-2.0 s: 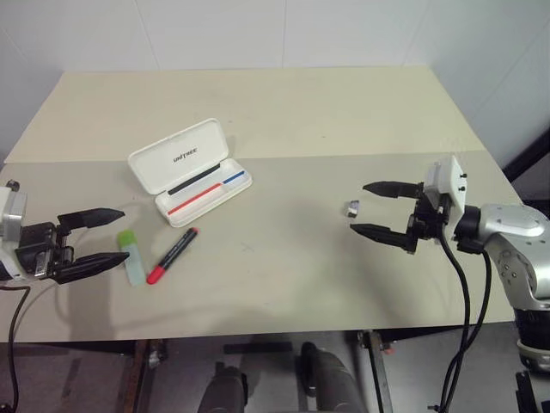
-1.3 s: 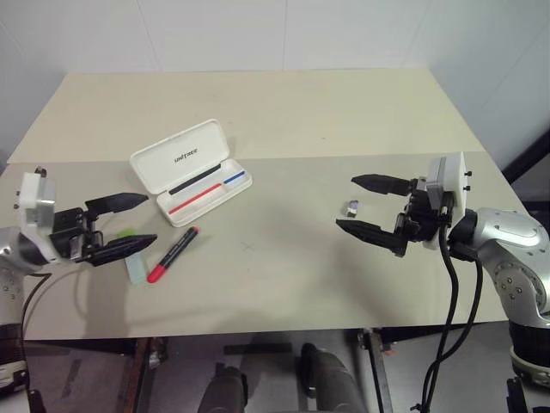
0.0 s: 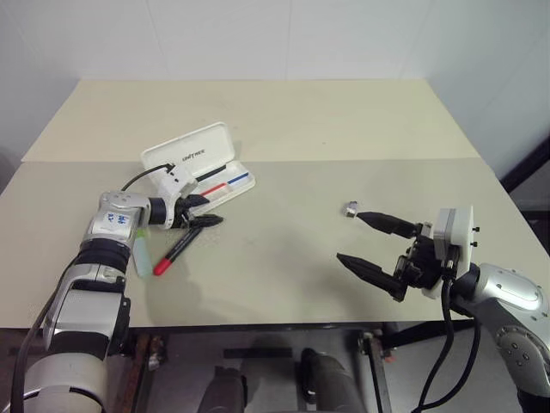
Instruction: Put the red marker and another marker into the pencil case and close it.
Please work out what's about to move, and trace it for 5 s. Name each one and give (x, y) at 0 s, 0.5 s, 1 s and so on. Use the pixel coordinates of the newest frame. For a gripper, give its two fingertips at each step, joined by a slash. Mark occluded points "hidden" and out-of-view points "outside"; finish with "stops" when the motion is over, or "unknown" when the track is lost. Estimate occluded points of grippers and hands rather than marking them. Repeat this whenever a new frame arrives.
white pencil case: (198, 172) (204, 164) (226, 159) (270, 198) (270, 225) (266, 231) stops
left gripper: (210, 200)/(223, 219) (213, 196)/(222, 207) (228, 198)/(233, 205) (261, 237)/(263, 245) (261, 263)/(263, 272) (256, 264)/(255, 285) (257, 236)/(261, 277) (258, 205)/(271, 251) (214, 192)/(240, 228) (161, 221)/(194, 242) (170, 228)/(194, 241)
right gripper: (356, 214)/(336, 255) (360, 204)/(339, 244) (365, 200)/(343, 240) (379, 219)/(358, 259) (390, 241)/(371, 283) (388, 232)/(368, 273) (386, 226)/(367, 267) (383, 221)/(365, 264) (370, 221)/(357, 267) (347, 224)/(342, 275) (348, 221)/(341, 270)

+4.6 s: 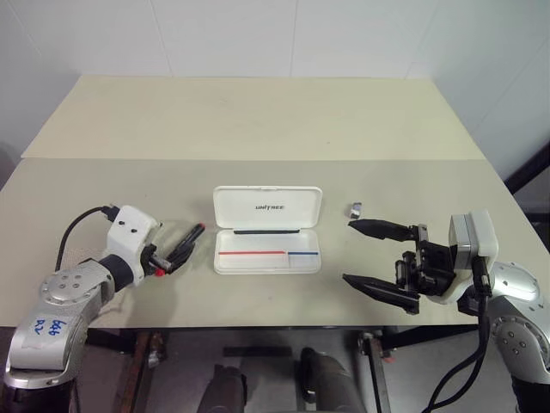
red and black marker: (180, 249) (179, 247) (174, 235) (174, 187) (246, 180) (279, 220) (282, 239) (277, 247) stops
left gripper: (162, 224)/(195, 243) (172, 229)/(194, 241) (177, 223)/(188, 229) (182, 178)/(188, 183) (261, 175)/(261, 186) (290, 213)/(290, 224) (294, 228)/(294, 244) (301, 213)/(300, 256) (308, 171)/(328, 222) (226, 199)/(260, 227) (144, 227)/(192, 233)
right gripper: (347, 224)/(342, 275) (348, 220)/(340, 269) (348, 216)/(337, 263) (342, 211)/(330, 259) (345, 210)/(330, 256) (354, 218)/(336, 261) (355, 217)/(337, 261) (356, 215)/(336, 258) (352, 218)/(337, 267) (355, 218)/(346, 268) (359, 219)/(355, 269)

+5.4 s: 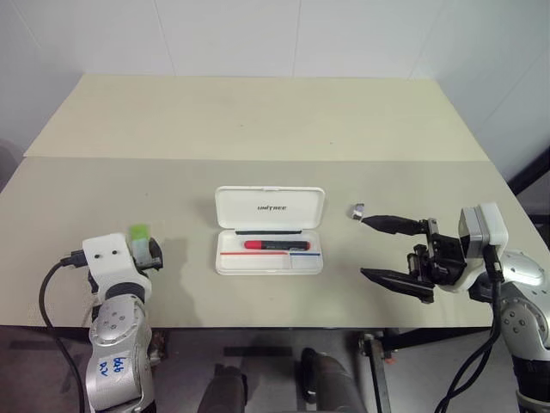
green-capped highlighter: (137, 251) (137, 251) (136, 248) (184, 247) (232, 247) (256, 251) (254, 256) (252, 262) (249, 263) stops
left gripper: (95, 246)/(152, 237) (100, 257)/(155, 249) (126, 252)/(143, 248) (176, 247)/(188, 252) (225, 243)/(233, 256) (251, 242)/(256, 262) (251, 241)/(256, 271) (252, 240)/(255, 279) (223, 201)/(235, 245) (197, 186)/(211, 233) (192, 190)/(207, 237)
right gripper: (361, 220)/(360, 270) (363, 231)/(362, 278) (364, 226)/(361, 274) (370, 237)/(365, 285) (376, 247)/(370, 296) (380, 254)/(371, 302) (378, 252)/(367, 300) (376, 251)/(363, 298) (361, 210)/(336, 237) (353, 187)/(325, 199) (353, 198)/(337, 207)

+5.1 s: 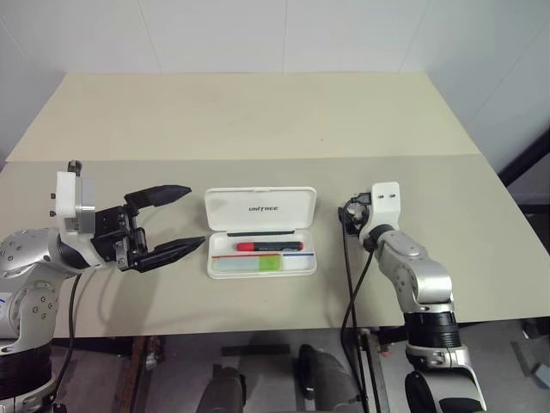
small wrapped eraser: (352, 209) (352, 202) (334, 215) (308, 246) (300, 255) (294, 256) (295, 259) (299, 263) stops
left gripper: (192, 190)/(206, 238) (198, 188)/(212, 237) (194, 208)/(202, 260) (187, 233)/(189, 286) (161, 240)/(163, 293) (153, 237)/(156, 291) (135, 234)/(140, 287) (127, 231)/(134, 283) (131, 196)/(142, 241) (133, 133)/(155, 158) (195, 160)/(197, 164)
right gripper: (353, 200)/(339, 209) (353, 193)/(345, 202) (333, 206)/(327, 216) (304, 239)/(300, 252) (298, 247)/(293, 261) (293, 249)/(288, 263) (292, 247)/(287, 266) (291, 237)/(288, 269) (312, 223)/(306, 264) (363, 211)/(349, 253) (398, 220)/(381, 263)

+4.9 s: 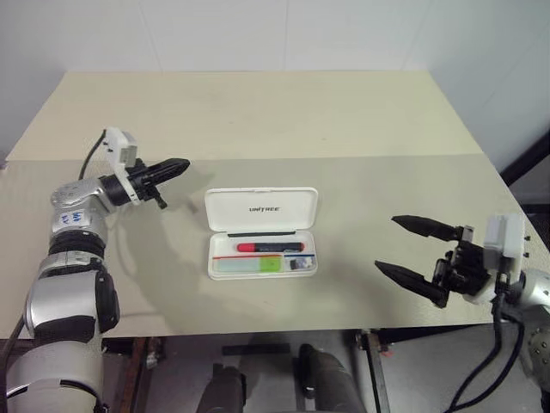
white pencil case: (260, 233) (265, 232) (268, 231) (269, 233) (272, 248) (273, 252) (273, 253) (272, 253) stops
left gripper: (188, 160)/(190, 163) (223, 161)/(226, 164) (239, 166)/(241, 169) (248, 176)/(249, 179) (257, 203)/(258, 206) (270, 242)/(270, 245) (272, 253)/(272, 256) (272, 258)/(271, 262) (271, 258)/(270, 262) (282, 225)/(282, 228) (227, 219)/(228, 246)
right gripper: (391, 219)/(375, 262) (424, 224)/(406, 263) (414, 211)/(402, 253) (407, 201)/(401, 243) (408, 208)/(405, 249) (400, 195)/(397, 237) (395, 194)/(393, 237) (394, 194)/(392, 238) (388, 196)/(385, 240) (385, 193)/(382, 236) (389, 180)/(386, 223)

